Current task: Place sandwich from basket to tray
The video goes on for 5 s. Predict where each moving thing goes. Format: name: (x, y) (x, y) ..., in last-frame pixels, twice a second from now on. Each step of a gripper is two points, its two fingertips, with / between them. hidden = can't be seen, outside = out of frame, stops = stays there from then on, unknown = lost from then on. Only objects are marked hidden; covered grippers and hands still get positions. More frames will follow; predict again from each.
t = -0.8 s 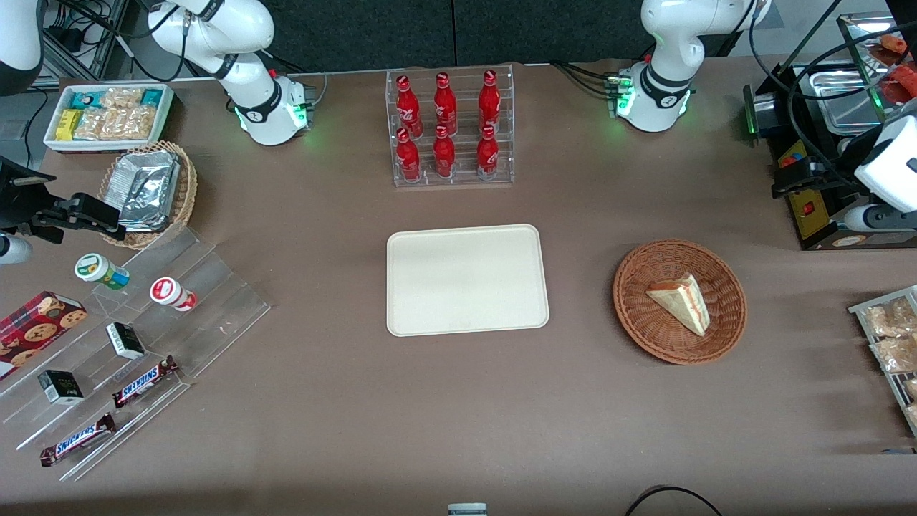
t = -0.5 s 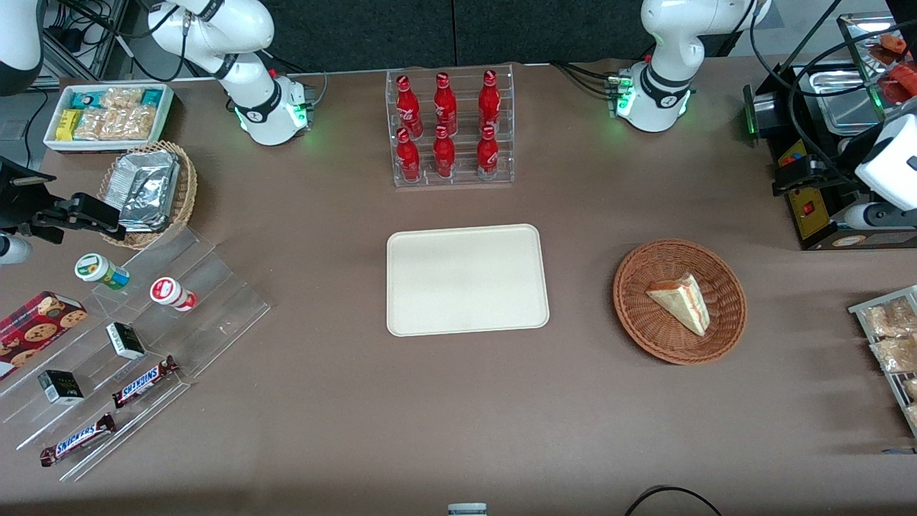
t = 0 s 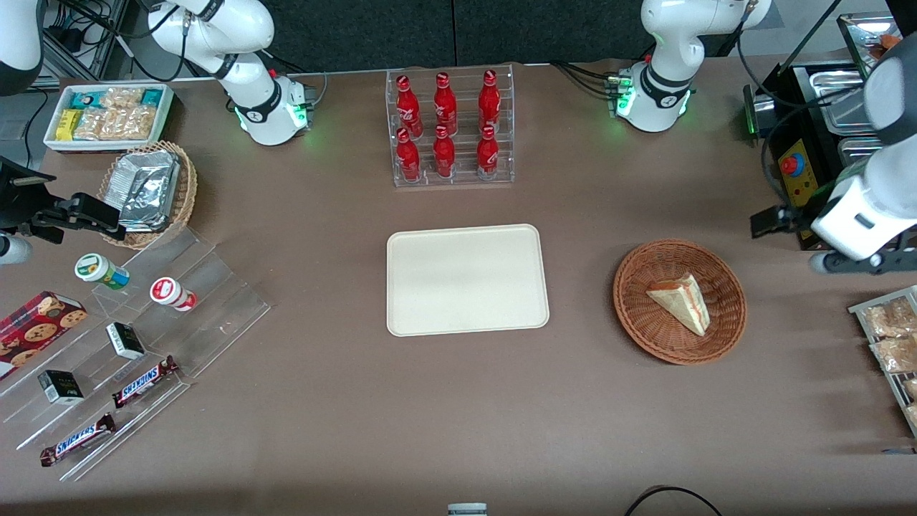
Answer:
triangular sandwich: (682, 302) (682, 302) (682, 302) (682, 302) (682, 302) (682, 302) (682, 302) (690, 304) (669, 290) (604, 277) (526, 268)
gripper: (756, 232)/(811, 230) (703, 268)/(750, 259) (687, 289)/(724, 270) (677, 289)/(709, 268) (673, 289)/(704, 268) (670, 295)/(700, 274) (670, 297)/(691, 283) (682, 297)/(691, 291) (680, 272)/(687, 268) (598, 250)/(605, 248) (519, 242)/(526, 241)

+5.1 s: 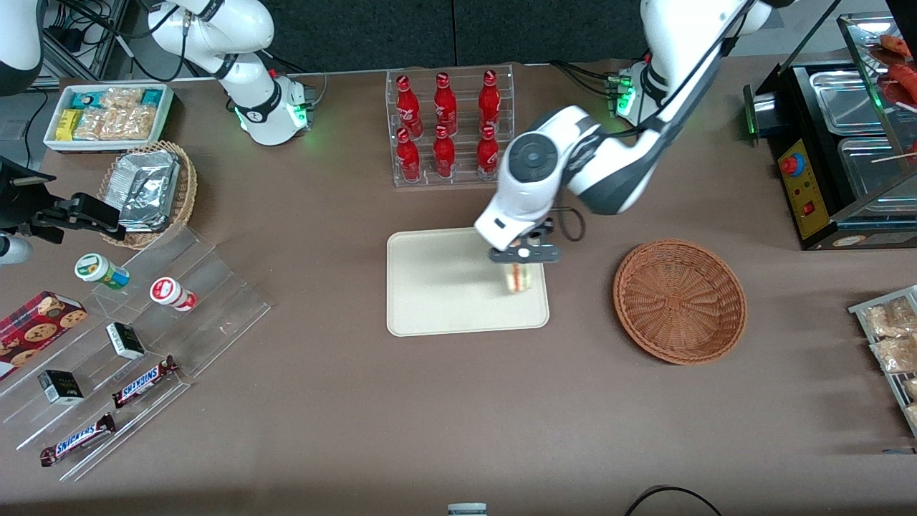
triangular sandwich: (517, 267) (495, 274) (474, 274) (469, 277) stops
gripper: (512, 241)/(519, 241) (491, 252)/(497, 252) (470, 253)/(476, 253) (470, 261)/(477, 262) (461, 260)/(467, 261) (455, 259)/(474, 261) (455, 265)/(495, 264) (499, 272)/(544, 259) (598, 256)/(649, 245) (697, 238)/(755, 233) (752, 214)/(811, 213)

